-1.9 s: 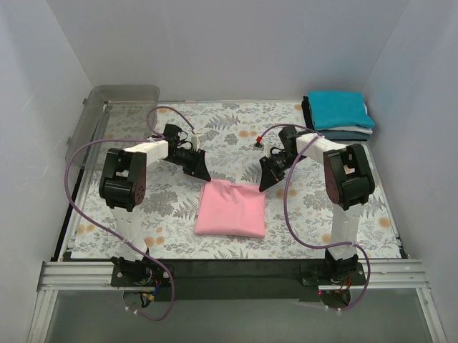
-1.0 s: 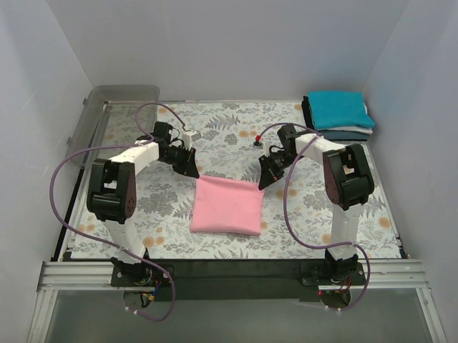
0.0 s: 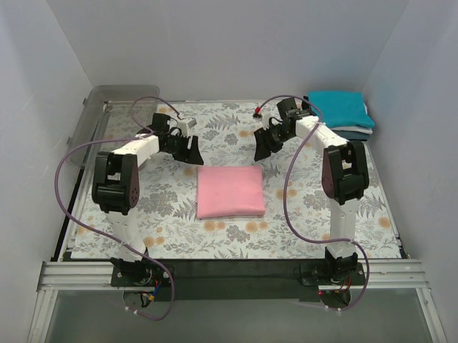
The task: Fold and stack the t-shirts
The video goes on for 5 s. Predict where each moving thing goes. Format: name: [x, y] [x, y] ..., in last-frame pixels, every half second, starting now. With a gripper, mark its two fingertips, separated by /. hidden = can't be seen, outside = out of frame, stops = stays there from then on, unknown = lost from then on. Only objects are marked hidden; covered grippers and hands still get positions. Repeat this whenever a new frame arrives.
pink t-shirt: [230, 191] [230, 191] [231, 180] [231, 177] [231, 177] [231, 177] [231, 177] [232, 177] [235, 177] [241, 175] [245, 174]
robot's left gripper: [195, 161]/[204, 163] [210, 175]/[219, 169] [210, 164]/[220, 157] [214, 171]/[222, 162] [215, 192]/[223, 178] [225, 195]/[229, 184] [232, 190]/[235, 179] [232, 193]/[236, 180] [229, 200]/[233, 186] [219, 200]/[225, 186] [227, 179]/[230, 169]
robot's right gripper: [254, 160]/[261, 156] [239, 175]/[249, 173] [239, 164]/[250, 163] [236, 173]/[244, 175] [238, 183]/[247, 190] [235, 183]/[242, 191] [231, 178]/[235, 189] [227, 187]/[231, 199] [229, 190]/[233, 200] [243, 187]/[247, 197] [244, 179]/[246, 185]

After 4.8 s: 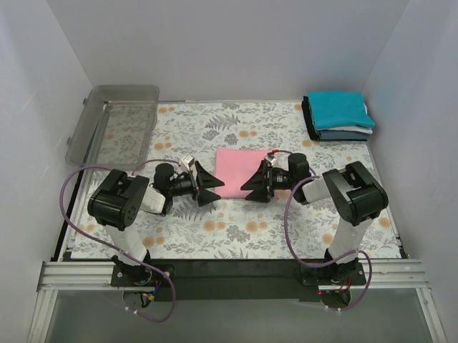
robot's left gripper: [221, 196]/[225, 183] [229, 181]/[233, 170] [223, 190]/[230, 178] [222, 170]/[229, 161] [218, 150]/[226, 141] [204, 145]/[211, 137] [199, 99]/[218, 114] [252, 157]/[258, 177] [266, 182]/[267, 192] [276, 188]/[276, 195] [275, 190]/[275, 194]
robot's right gripper: [240, 187]/[245, 196] [250, 179]/[253, 186] [257, 188]/[262, 196] [257, 157]/[262, 160] [252, 148]/[258, 152] [253, 132]/[259, 137] [269, 116]/[284, 108] [294, 156]/[310, 156] [293, 175]/[308, 180] [292, 178]/[304, 186] [293, 176]/[304, 185]

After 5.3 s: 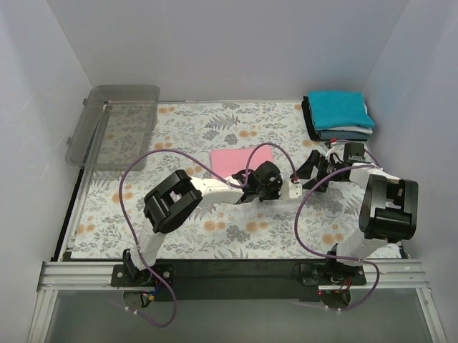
pink t-shirt: [244, 173] [242, 171] [244, 171] [246, 171] [248, 171] [249, 171] [262, 156] [285, 130] [302, 118] [306, 111] [310, 101]
robot's left gripper: [274, 190]/[274, 191] [274, 183]/[274, 185] [277, 179]/[277, 180] [278, 176]/[279, 178] [278, 177]/[279, 179] [278, 178]/[279, 180] [234, 143]/[248, 158] [220, 156]/[237, 171] [217, 160]/[235, 174] stops
robot's right gripper: [291, 176]/[302, 186] [284, 173]/[292, 184] [271, 173]/[277, 182] [266, 165]/[270, 172] [263, 160]/[266, 166] [264, 161]/[264, 162] [271, 144]/[271, 144] [294, 110]/[294, 110] [307, 97]/[307, 97] [309, 93]/[309, 93] [312, 80]/[312, 80]

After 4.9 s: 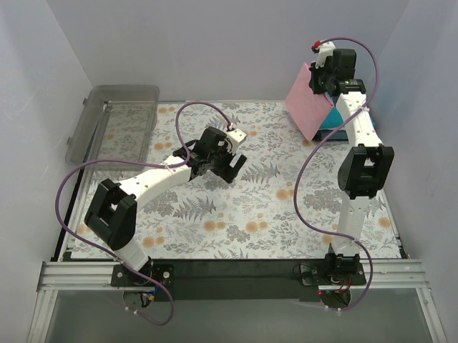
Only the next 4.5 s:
pink t-shirt: [310, 102] [310, 95] [315, 92] [329, 96] [331, 100] [337, 99] [340, 101] [342, 106] stops
robot's left gripper: [219, 161]/[237, 175] [219, 163]/[236, 177] [219, 164]/[236, 178] [219, 166]/[236, 180] [219, 167]/[236, 181] [219, 168]/[236, 183] [218, 170]/[235, 184] [218, 170]/[235, 184] [209, 152]/[228, 160] [176, 156]/[195, 156]
robot's right gripper: [311, 84]/[311, 84] [313, 77]/[313, 77] [319, 73]/[319, 73] [337, 75]/[337, 75] [344, 80]/[344, 80] [356, 79]/[356, 79] [355, 88]/[356, 87] [350, 90]/[372, 81] [337, 75]/[361, 68] [302, 150]/[321, 145]

